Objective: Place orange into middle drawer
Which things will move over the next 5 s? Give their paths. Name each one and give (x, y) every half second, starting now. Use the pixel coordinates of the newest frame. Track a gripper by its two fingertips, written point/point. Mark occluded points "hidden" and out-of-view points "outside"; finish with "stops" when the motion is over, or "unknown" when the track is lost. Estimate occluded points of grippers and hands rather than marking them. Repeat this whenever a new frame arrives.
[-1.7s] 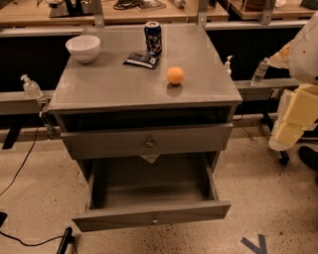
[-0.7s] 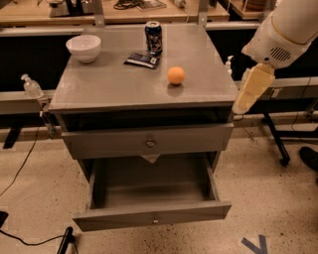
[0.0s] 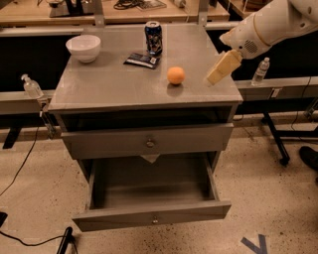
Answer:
orange: (175, 76) (175, 76) (175, 76) (175, 76) (175, 76) (175, 76) (175, 75) (176, 74) (185, 65) (185, 67) (186, 75)
robot gripper with yellow fingers: (208, 83)/(220, 38) (196, 80)/(213, 34) (187, 81)/(209, 37) (180, 84)/(205, 43) (173, 86)/(202, 50) (164, 87)/(193, 55) (163, 83)/(181, 62) (165, 78)/(173, 65) (173, 69)/(182, 57) (173, 73)/(180, 59) (174, 81)/(180, 66)

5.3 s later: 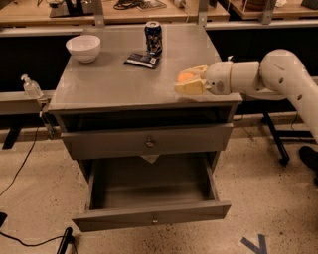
orange: (187, 82) (186, 113) (184, 136) (180, 155) (177, 174) (177, 178) (177, 180) (174, 184) (170, 184) (167, 184) (166, 183)
robot gripper with yellow fingers: (175, 88)/(181, 73) (175, 121)/(178, 105) (174, 144)/(175, 128) (171, 163)/(172, 147) (168, 183)/(168, 167) (169, 186)/(170, 171) (169, 188)/(170, 173) (165, 190)/(167, 178) (162, 190)/(164, 177) (159, 189)/(161, 177) (158, 189)/(160, 176)

